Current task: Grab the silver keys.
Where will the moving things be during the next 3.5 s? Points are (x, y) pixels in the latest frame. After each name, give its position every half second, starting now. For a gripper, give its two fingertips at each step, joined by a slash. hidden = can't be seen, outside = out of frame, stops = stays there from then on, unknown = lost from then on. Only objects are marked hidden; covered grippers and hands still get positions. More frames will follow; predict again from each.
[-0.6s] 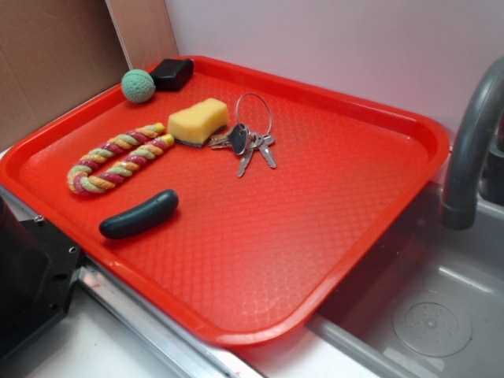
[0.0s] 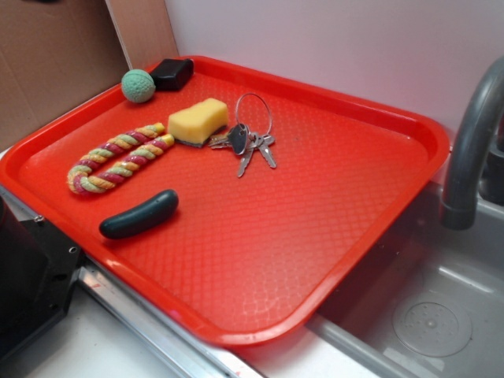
silver keys on a ring: (247, 139) (247, 139) (247, 139) (247, 139) (247, 139) (235, 115) (222, 90) (210, 66)
robot's right gripper: outside (122, 28)/(161, 4) (143, 44)/(183, 19) (191, 78)/(233, 59) (234, 98)/(279, 86) (254, 113)/(289, 107) (265, 119)/(280, 117) (236, 64)/(248, 64)

